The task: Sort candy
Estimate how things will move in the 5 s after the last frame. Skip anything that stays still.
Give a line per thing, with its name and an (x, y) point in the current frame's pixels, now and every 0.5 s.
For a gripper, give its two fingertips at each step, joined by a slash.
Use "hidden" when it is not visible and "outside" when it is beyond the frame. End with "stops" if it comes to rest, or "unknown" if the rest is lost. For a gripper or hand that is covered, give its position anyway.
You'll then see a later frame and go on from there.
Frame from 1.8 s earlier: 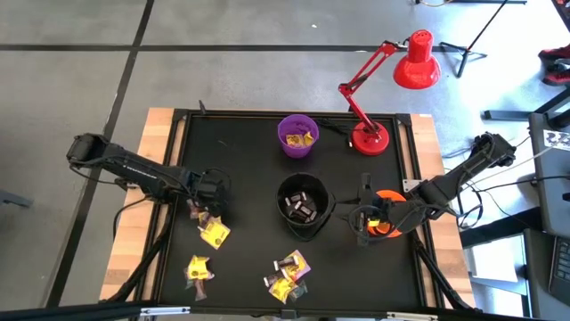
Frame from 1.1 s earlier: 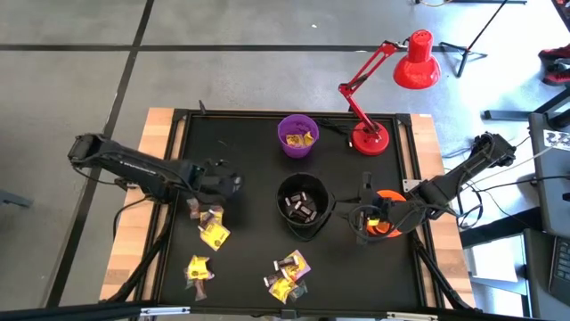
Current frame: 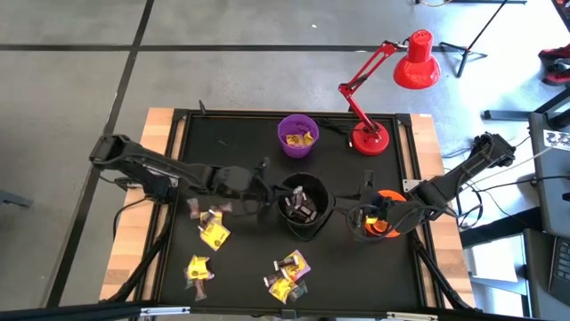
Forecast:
brown wrapped chocolate candy: (297, 193) (298, 204) stops
left gripper: (297, 192)/(297, 196) (299, 184)/(300, 193) (259, 190)/(256, 202) (227, 203)/(221, 214) (216, 216)/(208, 227) (218, 216)/(209, 229) (219, 215)/(211, 226) (216, 214)/(208, 226) stops

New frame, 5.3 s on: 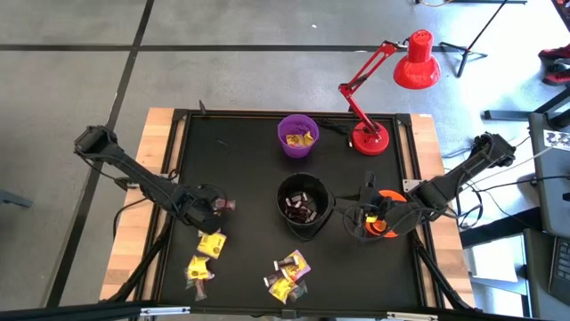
brown wrapped chocolate candy: hidden hidden hidden (210, 208) (213, 207) (223, 205) (252, 209) (272, 205) (292, 201) (298, 201) (298, 202)
left gripper: (217, 214)/(212, 222) (229, 210)/(223, 219) (214, 212)/(206, 222) (212, 212)/(207, 218) (214, 209)/(211, 214) (224, 206)/(222, 210) (252, 208)/(252, 212) (273, 204)/(272, 209) (293, 200)/(292, 205) (298, 195)/(295, 205) (263, 195)/(257, 207)

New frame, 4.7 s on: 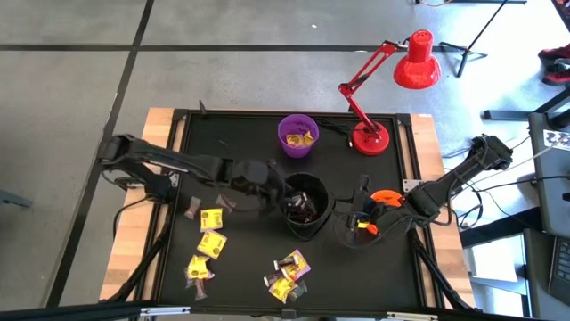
red candy in clear wrapper: (226, 203) hidden hidden hidden hidden hidden hidden (230, 205) (237, 203) (258, 203) (273, 212)
left gripper: (298, 193)/(295, 205) (239, 197)/(232, 209) (231, 199)/(224, 210) (230, 199)/(223, 210) (235, 197)/(228, 210) (232, 198)/(225, 210) (229, 201)/(225, 209) (229, 202)/(226, 207) (235, 200)/(234, 205) (257, 201)/(256, 205) (271, 211)/(270, 214)
right gripper: (333, 199)/(331, 211) (333, 199)/(331, 211) (331, 202)/(329, 215) (330, 203)/(328, 216) (330, 203)/(328, 216) (330, 203)/(328, 216) (330, 203)/(328, 216) (330, 203)/(328, 216) (330, 203)/(328, 215) (326, 202)/(325, 215) (307, 207)/(306, 222)

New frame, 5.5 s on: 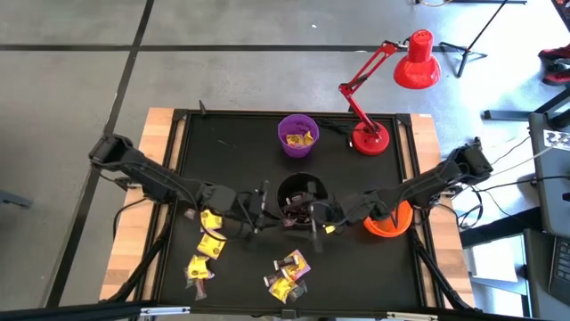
red candy in clear wrapper: (287, 222) (287, 222) (287, 222) (288, 222) (286, 224) (286, 224) (286, 225) (312, 214) (353, 206) (376, 212) (375, 214)
left gripper: (284, 220)/(283, 224) (284, 220)/(284, 224) (285, 220)/(284, 224) (285, 220)/(284, 224) (284, 222)/(283, 225) (283, 220)/(282, 228) (283, 218)/(282, 230) (269, 208)/(267, 221) (263, 208)/(261, 220) (262, 206)/(261, 217) (263, 205)/(262, 216)
right gripper: (287, 212)/(288, 229) (286, 213)/(287, 229) (284, 214)/(286, 229) (283, 215)/(285, 229) (285, 221)/(286, 227) (286, 222)/(287, 227) (287, 223)/(288, 227) (314, 212)/(314, 216) (355, 203)/(355, 207) (379, 209)/(379, 213) (379, 210)/(379, 215)

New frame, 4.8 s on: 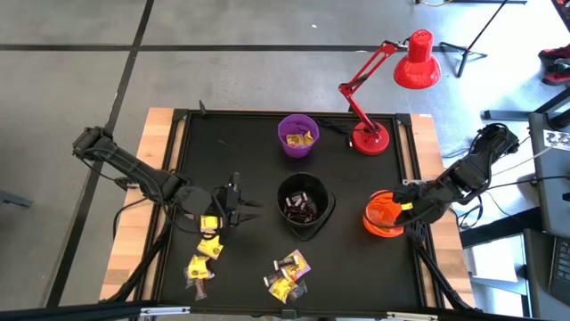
left gripper: (263, 205)/(262, 216) (264, 205)/(262, 216) (264, 205)/(262, 216) (264, 205)/(262, 216) (264, 205)/(262, 216) (263, 205)/(261, 216) (248, 207)/(245, 219) (231, 210)/(224, 223) (219, 212)/(212, 224) (217, 213)/(213, 219) (219, 210)/(216, 216)
right gripper: (379, 210)/(379, 215) (379, 210)/(379, 215) (380, 211)/(380, 216) (380, 212)/(380, 217) (380, 212)/(380, 217) (380, 208)/(382, 219) (381, 206)/(385, 220) (382, 205)/(387, 220) (382, 201)/(387, 218) (381, 194)/(382, 212) (380, 193)/(379, 212)

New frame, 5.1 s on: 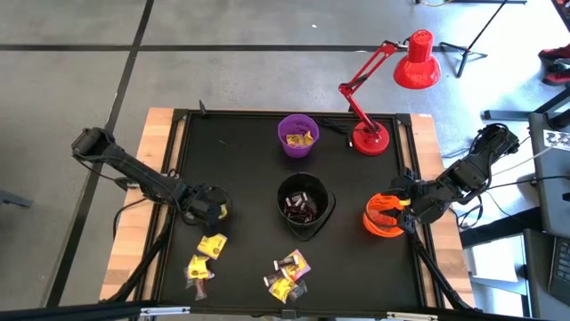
yellow and pink candy packet: (218, 211) (248, 193) (281, 164) (296, 133) (295, 128) (297, 139) stops
left gripper: (220, 210)/(216, 215) (249, 192)/(248, 196) (281, 162)/(280, 166) (297, 131)/(297, 135) (295, 119)/(297, 127) (286, 136)/(286, 148) (265, 178)/(261, 190) (250, 214)/(242, 227) (259, 227)/(251, 240) (268, 240)/(259, 254) (271, 241)/(263, 256)
right gripper: (379, 193)/(379, 212) (379, 193)/(378, 212) (377, 192)/(376, 210) (376, 189)/(374, 207) (375, 186)/(372, 204) (372, 186)/(368, 204) (364, 187)/(360, 206) (352, 192)/(348, 213) (327, 217)/(325, 237) (302, 241)/(302, 262) (289, 255)/(293, 274)

